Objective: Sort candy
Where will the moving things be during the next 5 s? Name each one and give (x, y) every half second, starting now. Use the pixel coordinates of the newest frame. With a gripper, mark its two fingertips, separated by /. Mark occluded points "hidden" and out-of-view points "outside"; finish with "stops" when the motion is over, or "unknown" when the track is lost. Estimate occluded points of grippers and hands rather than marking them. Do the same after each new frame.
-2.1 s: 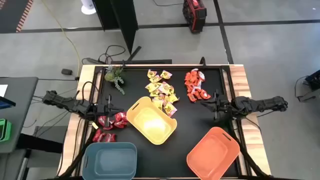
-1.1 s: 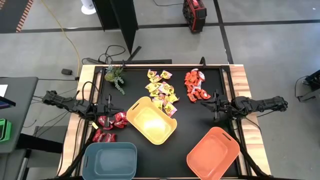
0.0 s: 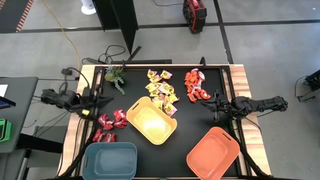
red wrapped candy: (119, 115) (119, 115) (120, 115) (121, 115) (121, 115) (121, 114) (119, 111) (119, 109) (118, 117) (117, 128) (115, 154)
robot's left gripper: (114, 100)/(114, 100) (110, 98)/(113, 102) (111, 107)/(116, 113) (111, 107)/(117, 112) (113, 110)/(118, 115) (116, 111)/(120, 114) (119, 110)/(119, 110) (118, 105)/(118, 105) (117, 111)/(117, 111) (114, 127)/(114, 127) (112, 149)/(112, 149)
robot's right gripper: (201, 103)/(201, 102) (201, 103)/(201, 102) (203, 99)/(203, 98) (213, 85)/(213, 84) (207, 83)/(208, 82) stops

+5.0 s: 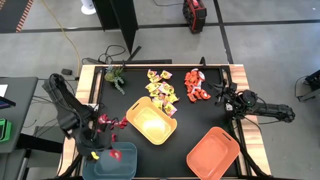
yellow basket: (151, 120) (151, 120) (151, 120) (151, 120) (152, 120) (152, 120) (153, 120) (155, 121) (158, 124) (162, 131) (168, 130)
red wrapped candy: (115, 154) (121, 163) stops
red wrapped candy: (126, 119) (126, 119) (126, 119) (126, 119) (126, 119) (126, 119) (126, 119) (126, 119) (126, 119) (124, 120) (119, 123)
robot's left gripper: (112, 149)/(112, 149) (111, 135)/(112, 141) (110, 115)/(114, 123) (119, 106)/(122, 114) (115, 92)/(118, 98) (113, 111)/(115, 118) (120, 107)/(125, 113) (126, 111)/(130, 117) (128, 113)/(133, 119) (126, 115)/(126, 116) (126, 120)/(126, 121)
robot's right gripper: (208, 83)/(208, 82) (208, 83)/(208, 82) (208, 83)/(208, 82) (202, 84)/(203, 83) (194, 73)/(196, 71) (188, 74)/(191, 67) (186, 74)/(191, 64) stops

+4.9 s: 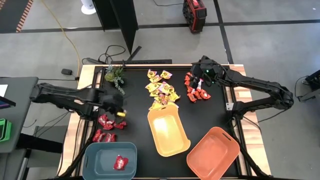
blue basket: (110, 161) (110, 161) (110, 161) (113, 155) stops
red wrapped candy: (119, 118) (118, 143) (119, 150) (119, 145) stops
orange wrapped candy: (190, 87) (190, 87) (190, 87) (189, 85) (189, 84) (189, 84) (187, 85) (184, 85) (182, 84) (183, 92) (198, 119)
robot's left gripper: (126, 113)/(126, 114) (120, 144)/(120, 145) (116, 150)/(116, 158) (120, 137)/(119, 147) (123, 129)/(122, 139) (127, 115)/(126, 125) (128, 110)/(128, 120) (128, 110)/(128, 120) (128, 110)/(128, 120) (129, 104)/(131, 114) (135, 102)/(137, 111)
robot's right gripper: (186, 74)/(191, 63) (186, 73)/(191, 63) (187, 81)/(192, 71) (191, 86)/(196, 78) (189, 88)/(194, 81) (192, 89)/(196, 84) (192, 92)/(196, 87) (190, 87)/(191, 85) (185, 85)/(185, 85) (186, 91)/(186, 91) (203, 118)/(203, 118)

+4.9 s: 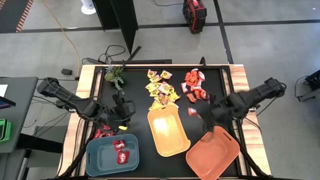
blue basket: (113, 155) (113, 155) (113, 155) (113, 155) (118, 155) (121, 155) stops
red wrapped candy: (122, 157) (122, 157) (122, 157) (122, 157) hidden hidden hidden hidden hidden (133, 159) (133, 159)
red wrapped candy: (119, 145) (119, 145) (119, 145) (119, 145) (124, 146) (127, 146) stops
orange wrapped candy: (194, 112) (214, 146) hidden hidden hidden (222, 150) stops
robot's left gripper: (134, 101)/(136, 111) (138, 100)/(141, 109) (141, 90)/(145, 102) (142, 67)/(148, 73) (148, 66)/(154, 70) (148, 69)/(153, 74) (149, 71)/(155, 74) (150, 72)/(154, 74) (150, 61)/(153, 64) (143, 47)/(145, 53) (140, 52)/(143, 58)
robot's right gripper: (199, 112)/(199, 112) (217, 146)/(217, 146) (215, 152)/(217, 144) (206, 145)/(210, 135) (202, 141)/(205, 130) (203, 139)/(206, 128) (202, 135)/(205, 123) (202, 135)/(204, 123) (191, 114)/(190, 103) (175, 75)/(177, 65) (168, 69)/(173, 64)

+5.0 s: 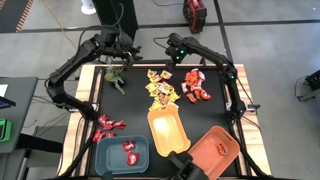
yellow wrapped candy: (165, 100) (165, 100) (165, 100) (165, 100) (165, 100) (165, 99) (165, 95) (165, 92) (165, 90) hidden hidden
robot's left gripper: (140, 52)/(143, 58) (139, 51)/(142, 57) (138, 49)/(140, 55) (135, 49)/(138, 55) (130, 44)/(133, 49) (130, 44)/(133, 50) (130, 44)/(133, 50) (130, 44)/(133, 50) (133, 46)/(134, 52) stops
robot's right gripper: (168, 69)/(173, 64) (164, 74)/(170, 69) (159, 80)/(166, 75) (161, 90)/(169, 85) (163, 99)/(172, 95) (165, 101)/(172, 98) (168, 100)/(169, 100) (166, 89)/(166, 89) (166, 89)/(166, 89) (163, 89)/(163, 89) (165, 119)/(165, 119)

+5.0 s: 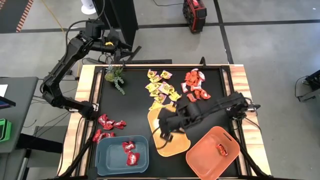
robot's right gripper: (165, 119)/(165, 119) (163, 130)/(168, 119) (156, 91)/(162, 81) (162, 76)/(170, 70) (163, 88)/(170, 82) (162, 91)/(168, 86) (163, 87)/(164, 87) (159, 85)/(159, 85) (158, 91)/(158, 91) (164, 112)/(164, 112) (163, 124)/(169, 112)

